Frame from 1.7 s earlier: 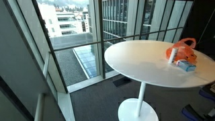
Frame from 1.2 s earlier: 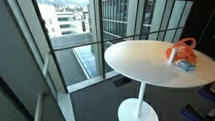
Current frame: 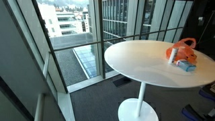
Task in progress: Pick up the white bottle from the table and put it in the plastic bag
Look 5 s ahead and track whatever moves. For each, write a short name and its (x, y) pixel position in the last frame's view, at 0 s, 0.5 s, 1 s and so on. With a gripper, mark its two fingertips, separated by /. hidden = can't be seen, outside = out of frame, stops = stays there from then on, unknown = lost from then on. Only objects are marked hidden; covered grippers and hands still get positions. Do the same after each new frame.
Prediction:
black robot gripper: (199, 26)/(209, 28) (189, 30)/(200, 32) (182, 34)/(194, 35) (182, 34)/(194, 35) (178, 38)/(190, 38) (173, 43)/(186, 42) (171, 47)/(183, 45) (170, 48)/(181, 47) (170, 49)/(179, 48) (170, 51)/(178, 49) (171, 53)/(177, 50)

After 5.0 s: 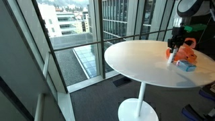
white bottle: (172, 56) (173, 49) (173, 42) (177, 34) (183, 33) (186, 35) (187, 38) (186, 40) (183, 42) (181, 45) (180, 47)
black robot gripper: (171, 53)/(177, 50) (171, 46)/(178, 43) (172, 39)/(178, 36) (175, 30)/(183, 28) (182, 29)/(190, 28) (185, 31)/(193, 31) (185, 33)/(194, 34) (184, 35)/(193, 36) (181, 37)/(189, 38) (178, 41)/(186, 41) (177, 42)/(186, 43)

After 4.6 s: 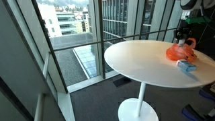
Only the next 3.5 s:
white bottle: (180, 46) (180, 47) (179, 50) stops
black robot gripper: (177, 41)/(186, 42) (177, 43)/(186, 43) (174, 42)/(188, 44) (174, 40)/(190, 42) (175, 37)/(191, 39) (177, 33)/(194, 35) (181, 29)/(197, 30) (183, 26)/(199, 27)

